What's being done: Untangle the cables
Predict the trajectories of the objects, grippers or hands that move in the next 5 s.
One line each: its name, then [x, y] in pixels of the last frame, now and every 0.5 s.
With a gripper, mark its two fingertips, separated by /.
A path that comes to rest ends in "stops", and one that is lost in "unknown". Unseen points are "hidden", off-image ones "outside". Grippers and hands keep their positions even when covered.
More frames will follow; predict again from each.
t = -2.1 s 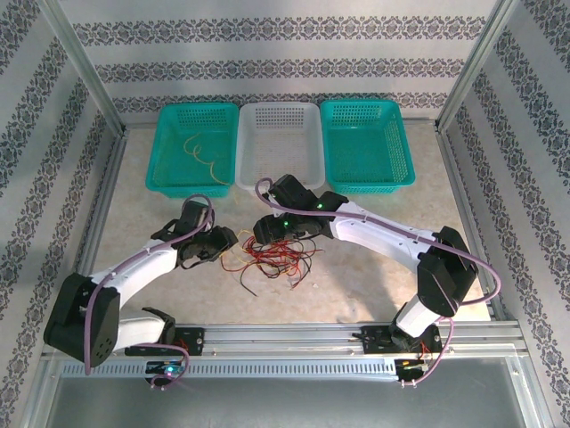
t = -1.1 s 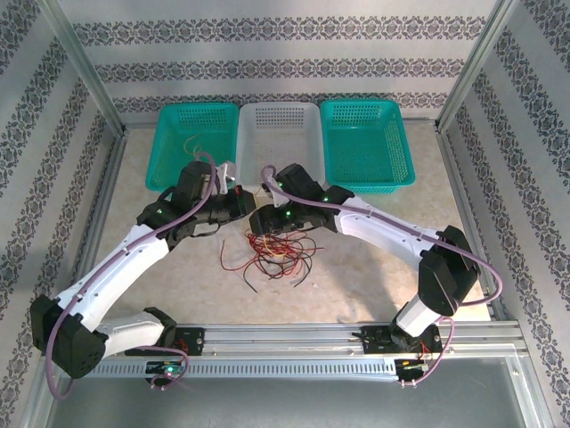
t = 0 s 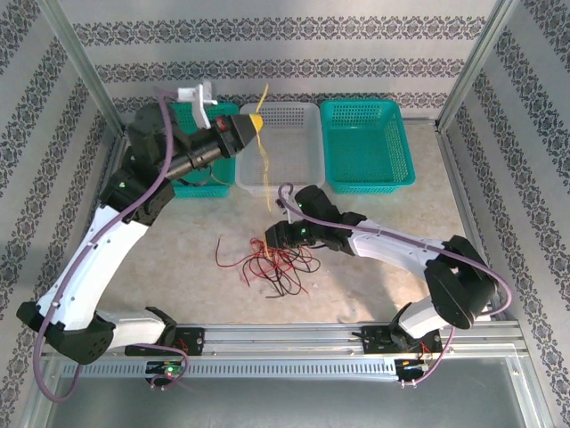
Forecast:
long yellow cable: [266, 177] [251, 159] [235, 141] [210, 130] [167, 135] [180, 117] [179, 118] [179, 119] [181, 132] [188, 152] [203, 160]
short yellow cable: [205, 162] [205, 162] [205, 162] [205, 162] [205, 162] [209, 159] [216, 152] [223, 146] stops
short red cable: [281, 255] [285, 250] [289, 245] [292, 242] stops
long red cable: [273, 260] [276, 257] [279, 253] stops
robot's left gripper: [260, 121]/[260, 121] [237, 85]/[237, 85] [182, 78]/[182, 78] [105, 75]/[105, 75] [125, 73]/[125, 73] [108, 16]/[109, 16] [140, 59]/[140, 58] [130, 59]/[130, 59] [127, 77]/[127, 77] [145, 95]/[145, 95] [184, 121]/[205, 116]
robot's right gripper: [264, 240]/[268, 240] [285, 256]/[289, 256] [291, 230]/[300, 231] [315, 227]/[326, 229] [328, 227]/[341, 230] [327, 226]/[340, 229] [324, 220]/[337, 223] [321, 216]/[334, 219] [320, 213]/[333, 216] [313, 209]/[326, 211] [314, 214]/[328, 217]

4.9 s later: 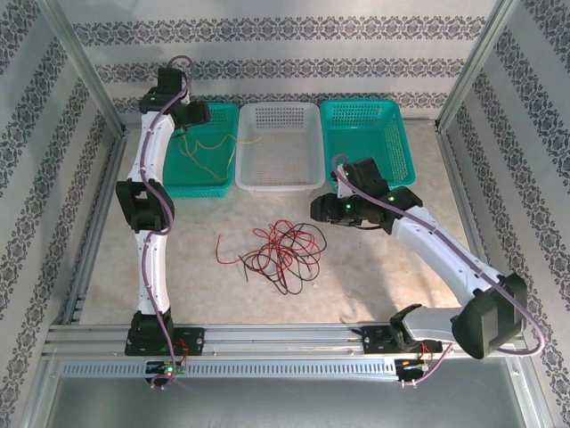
long yellow cable: [203, 160] [202, 156] [198, 150] stops
short red cable: [292, 242] [292, 242] [293, 242] [296, 239] [301, 229] [312, 181] [324, 154] [322, 164] [325, 156] [364, 111] [360, 138]
long red cable: [266, 258] [266, 258] [266, 258] [265, 260] [260, 267] stops
black cable: [273, 262] [273, 262] [273, 262] [270, 264] [265, 267] stops
robot's left gripper: [184, 121]/[202, 117] [185, 119]/[217, 116] [247, 197]/[274, 200] [270, 232]/[292, 235] [260, 242]/[279, 245] [255, 251]/[271, 253] [261, 234]/[280, 235] [281, 185]/[300, 187] [294, 174]/[310, 174] [267, 186]/[286, 183] [249, 187]/[268, 182]
robot's right gripper: [312, 213]/[326, 215] [315, 224]/[330, 226] [313, 247]/[324, 248] [312, 253]/[313, 253] [310, 231]/[310, 231] [325, 183]/[325, 183] [344, 149]/[345, 149] [334, 164]/[335, 164] [337, 153]/[337, 153] [376, 105]/[376, 105] [372, 110]/[379, 116]

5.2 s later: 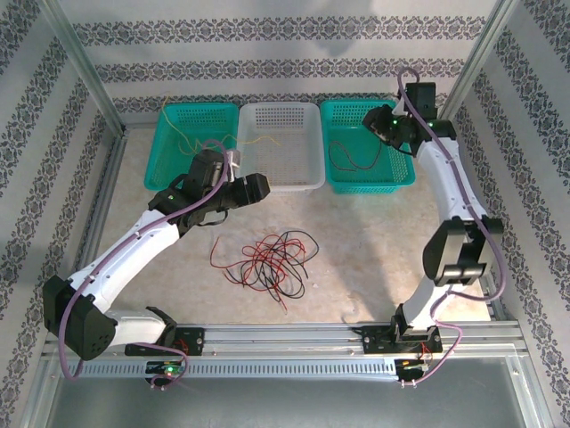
long yellow cable: [198, 150] [198, 150] [198, 150] [198, 150] [196, 152] [191, 159] [191, 163] stops
short yellow cable: [225, 144] [225, 144] [225, 144] [225, 144] [223, 148] [217, 158] [202, 169] stops
robot's left gripper: [246, 192]/[266, 186] [234, 199]/[254, 193] [223, 210]/[244, 204] [224, 204]/[245, 199] [211, 199]/[232, 193] [198, 202]/[217, 194] [197, 211]/[216, 203] [202, 211]/[221, 204] [228, 233]/[242, 227] [246, 248]/[260, 244] [255, 233]/[269, 230]
robot's right gripper: [366, 122]/[373, 128] [301, 152]/[307, 155] [281, 133]/[288, 137] [272, 141]/[281, 146] [270, 144]/[272, 145] [249, 157]/[249, 157] [229, 175]/[236, 175] [245, 184]/[256, 184] [293, 237]/[306, 236] [297, 253]/[309, 252] [307, 252]/[308, 252]

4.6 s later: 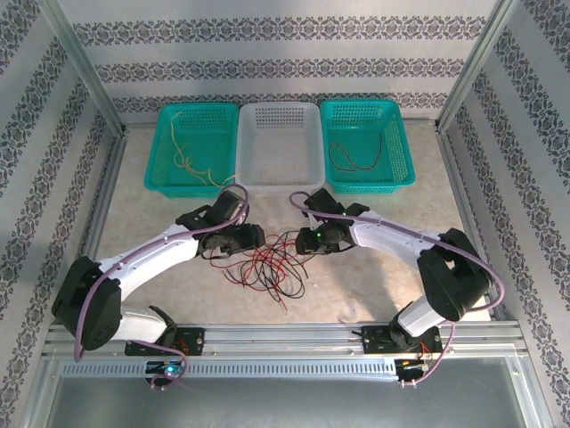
long red cable: [277, 255] [281, 248] [286, 240] [289, 237] [294, 231] [304, 222] [314, 219] [315, 205] [311, 172] [297, 138] [301, 124]
long red cable: [258, 270] [262, 268] [266, 266] [267, 266] [269, 263] [273, 258] [281, 264] [286, 269] [289, 267] stops
black cable: [292, 252] [289, 252] [286, 252] [286, 252] [290, 248] [300, 238] [307, 248] [315, 253] [319, 251] [324, 244] [329, 233]
black cable: [265, 270] [268, 269] [271, 269] [272, 268] [273, 268] [276, 267] stops
robot's left gripper: [247, 245]/[262, 242] [259, 228]/[274, 226] [294, 201]/[310, 205] [305, 205]/[316, 213] [310, 210]/[310, 210] [319, 194]/[319, 194] [318, 179]/[318, 179] [301, 142]/[301, 142] [281, 107]/[281, 107] [287, 93]/[287, 93] [292, 60]/[292, 60]
robot's right gripper: [300, 250]/[308, 250] [310, 249]/[310, 249] [321, 221]/[322, 220] [324, 215]/[324, 215] [322, 212]/[333, 208] [319, 221]/[334, 223] [322, 229]/[324, 229] [319, 239]/[328, 241] [330, 251]/[343, 254] [333, 226]/[347, 228] [341, 222]/[355, 224]

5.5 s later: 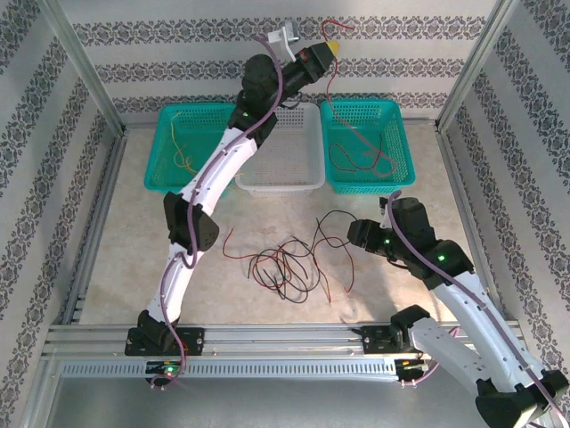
short red cable: [354, 156] [357, 160] [360, 164] [362, 167] [362, 167] [362, 167] hidden hidden [362, 167] stops
long red cable: [349, 120] [357, 132] [364, 144] [369, 151] [369, 151] [369, 151] hidden hidden hidden [369, 151] [369, 151]
long red cable: [290, 264] [290, 264] [290, 264] [290, 264] [290, 264] [289, 263] [284, 260] [278, 259] [274, 261] stops
black cable: [329, 233] [329, 233] [329, 233] [329, 233] [324, 230] [313, 222] [302, 206] [300, 184] [300, 162] [291, 143] [286, 153]
robot's left gripper: [332, 44]/[332, 44] [335, 125]/[347, 113] [311, 92]/[338, 93] [242, 166]/[270, 173] [237, 187]/[262, 189] [277, 204]/[292, 204] [289, 194]/[303, 196] [290, 200]/[304, 201] [291, 219]/[304, 218] [258, 214]/[275, 215] [227, 218]/[250, 217]
robot's right gripper: [351, 230]/[365, 235] [362, 228]/[376, 233] [353, 205]/[366, 210] [321, 220]/[334, 223] [315, 233]/[316, 233] [312, 214]/[313, 214] [310, 181]/[311, 181] [305, 149]/[306, 149] [301, 132]/[302, 132] [303, 107]/[304, 107] [291, 95]/[291, 95]

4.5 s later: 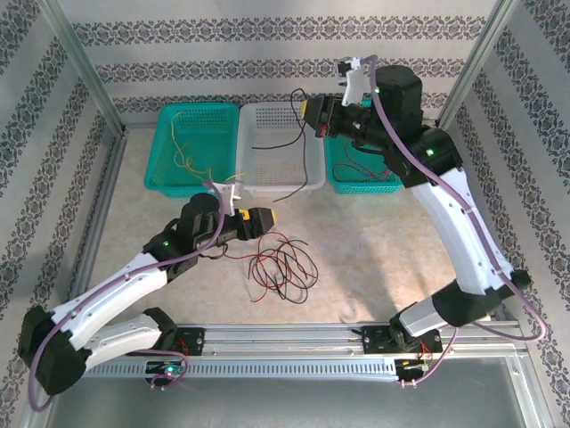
black cable: [291, 143] [286, 153] [281, 164] [280, 169] [283, 170] stops
black cable: [281, 266] [281, 266] [281, 266] [281, 266] [281, 266] [281, 266] [281, 266] [281, 266] [289, 248] [297, 230] [299, 202]
black cable: [289, 280] [289, 280] [289, 280] [289, 280] [289, 280] [289, 280] [289, 280] [289, 280] [292, 272] [294, 265] [295, 263]
robot's left gripper: [257, 214]/[275, 214] [227, 218]/[250, 217] [219, 216]/[245, 214] [226, 219]/[250, 218] [236, 218]/[256, 215] [251, 216]/[267, 215] [262, 216]/[276, 216] [282, 257]/[295, 257] [291, 252]/[291, 252] [300, 213]/[300, 213] [306, 185]/[306, 185]
robot's right gripper: [303, 107]/[304, 107] [290, 95]/[291, 95] [285, 123]/[295, 124] [290, 218]/[302, 217] [279, 262]/[288, 261] [280, 248]/[280, 248] [290, 229]/[299, 228] [313, 228]/[324, 229] [318, 224]/[328, 226] [307, 213]/[319, 214] [299, 212]/[311, 213]

